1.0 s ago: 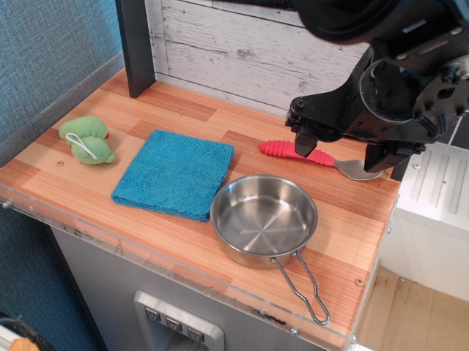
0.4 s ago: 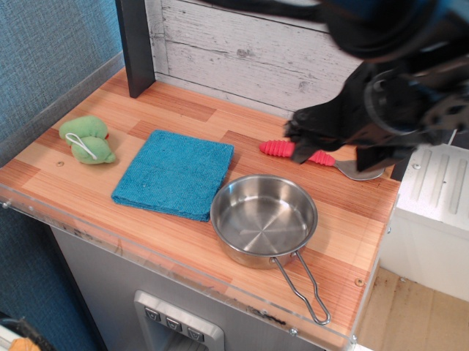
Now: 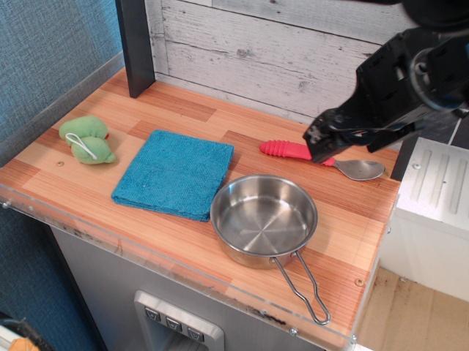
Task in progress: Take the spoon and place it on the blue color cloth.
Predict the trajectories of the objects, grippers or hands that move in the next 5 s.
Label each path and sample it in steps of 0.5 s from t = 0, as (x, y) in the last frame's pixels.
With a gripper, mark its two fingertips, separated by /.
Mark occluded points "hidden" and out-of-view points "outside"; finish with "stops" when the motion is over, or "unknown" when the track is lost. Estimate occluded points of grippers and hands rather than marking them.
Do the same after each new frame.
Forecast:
red-handled spoon: (322, 159) (322, 159) (322, 159) (322, 159) (322, 159) (322, 160) (320, 164) (319, 154) (321, 109) (245, 105) (169, 102)
black robot gripper: (317, 162)/(371, 151) (321, 159)/(347, 141) (287, 155)/(305, 139) (288, 159)/(305, 142) (300, 161)/(315, 144) (294, 172)/(309, 153) (295, 171)/(303, 159) (295, 161)/(302, 150) (295, 116)/(305, 105) (210, 115)/(226, 108) (125, 114)/(147, 112)

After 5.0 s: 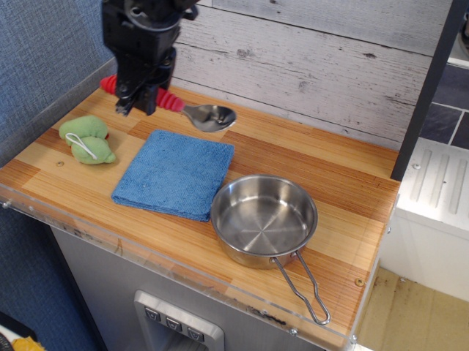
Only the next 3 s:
red-handled spoon: (169, 102) (175, 138) (180, 169) (209, 176) (215, 176) stops
steel saucepan: (266, 227) (266, 227) (270, 230) (280, 236) stops
black robot gripper: (125, 114)/(147, 112) (137, 148)/(155, 144) (148, 181)/(163, 175) (184, 186)/(196, 177) (198, 186)/(209, 169) (169, 137)/(183, 127) (139, 88)/(158, 85)

